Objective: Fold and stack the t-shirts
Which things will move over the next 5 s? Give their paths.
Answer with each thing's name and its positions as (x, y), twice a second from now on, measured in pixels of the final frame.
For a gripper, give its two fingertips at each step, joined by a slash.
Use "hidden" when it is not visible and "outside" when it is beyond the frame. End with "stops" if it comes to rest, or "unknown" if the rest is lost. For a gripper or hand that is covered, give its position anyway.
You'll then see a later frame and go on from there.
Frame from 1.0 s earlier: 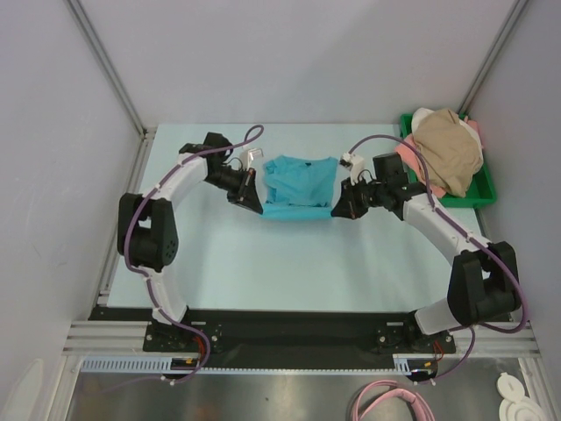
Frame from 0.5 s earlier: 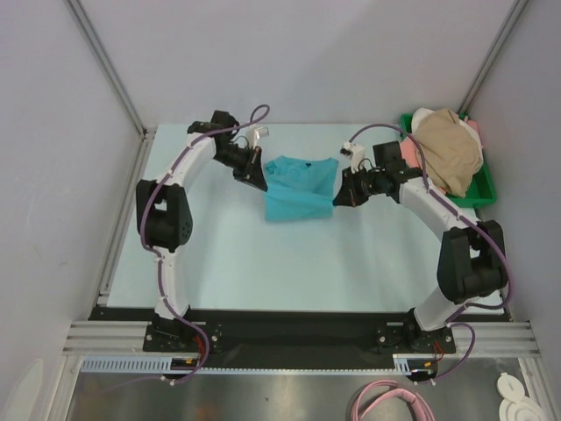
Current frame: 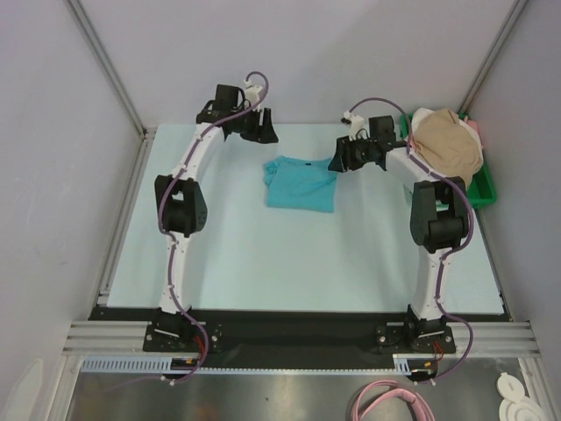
teal t-shirt: (301, 184) (301, 184) (301, 184) (301, 184) (301, 185) (302, 185) (283, 186) (233, 182) (185, 171) (169, 162) (164, 159)
robot's left gripper: (265, 137)/(278, 141) (272, 164)/(281, 166) (263, 175)/(273, 173) (266, 180)/(275, 176) (270, 182)/(277, 178) (280, 185)/(281, 185) (264, 185)/(264, 185) (214, 188)/(214, 188) (155, 168)/(155, 168) (147, 160)/(147, 160) (139, 160)/(139, 160)
robot's right gripper: (330, 167)/(338, 164) (333, 176)/(347, 172) (331, 189)/(342, 187) (320, 188)/(330, 186) (312, 192)/(322, 190) (312, 192)/(322, 189) (332, 177)/(346, 168) (348, 193)/(363, 181) (353, 191)/(369, 179) (357, 189)/(373, 178) (359, 188)/(376, 177)

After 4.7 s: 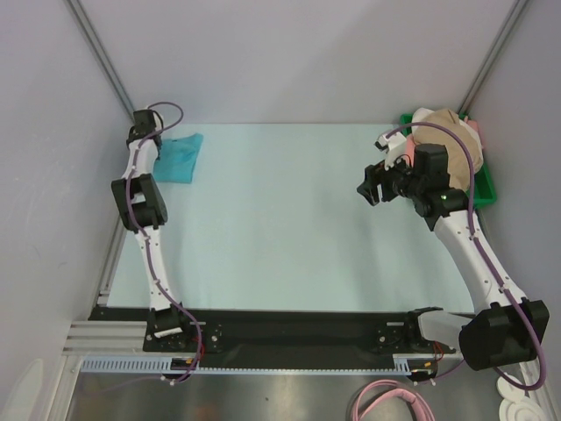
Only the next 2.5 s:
robot's left gripper: (144, 159)/(144, 159) (138, 159)/(138, 159) (131, 157)/(145, 159) (162, 143)/(190, 149) (162, 166)/(194, 168) (185, 177)/(215, 187)
robot's right gripper: (358, 188)/(375, 177) (359, 190)/(376, 179) (361, 191)/(378, 180) (362, 193)/(387, 179) (371, 195)/(397, 185) (394, 185)/(422, 187)

